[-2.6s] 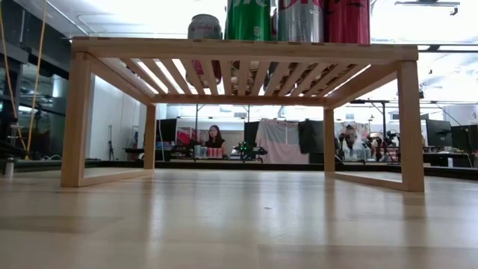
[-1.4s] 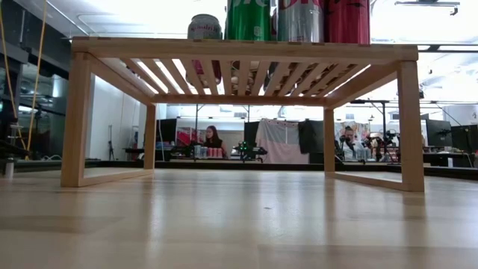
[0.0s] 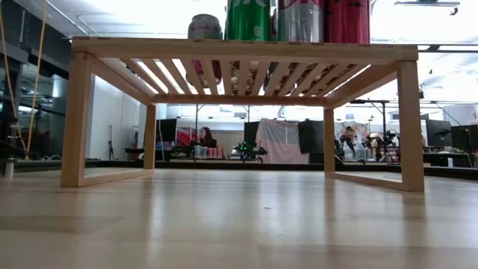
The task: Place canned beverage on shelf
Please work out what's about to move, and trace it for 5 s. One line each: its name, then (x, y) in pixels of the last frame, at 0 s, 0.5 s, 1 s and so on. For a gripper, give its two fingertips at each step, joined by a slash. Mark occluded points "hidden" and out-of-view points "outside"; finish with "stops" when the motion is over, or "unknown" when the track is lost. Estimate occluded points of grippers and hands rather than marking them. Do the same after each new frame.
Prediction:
white and pink Spindrift can: hidden hidden hidden hidden hidden (174, 4) (191, 13) stops
robot's left gripper: outside outside outside outside outside outside (205, 16)/outside (205, 28)/(213, 6) (206, 20)/outside outside outside

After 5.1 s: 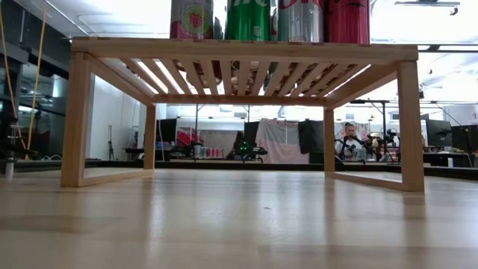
white and pink Spindrift can: (192, 15) (192, 15) (193, 15) (195, 18) (197, 21) stops
robot's left gripper: outside outside (168, 14)/(168, 14) (179, 16)/(179, 16) (184, 24)/(184, 24) (182, 7)/(182, 7) outside outside outside outside outside
robot's right gripper: outside outside outside outside outside outside outside outside outside outside (383, 27)/(383, 27)

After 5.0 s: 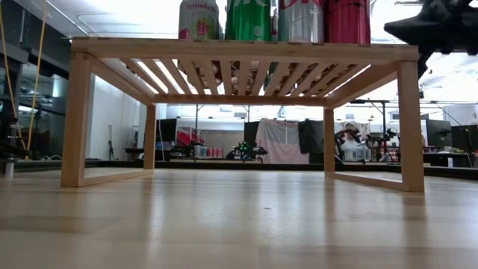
robot's left gripper: outside outside outside outside outside (111, 1)/(111, 1) (119, 61)/(119, 61) stops
robot's right gripper: (383, 27)/(383, 27) (375, 50)/(375, 50) (375, 69)/(375, 69) stops

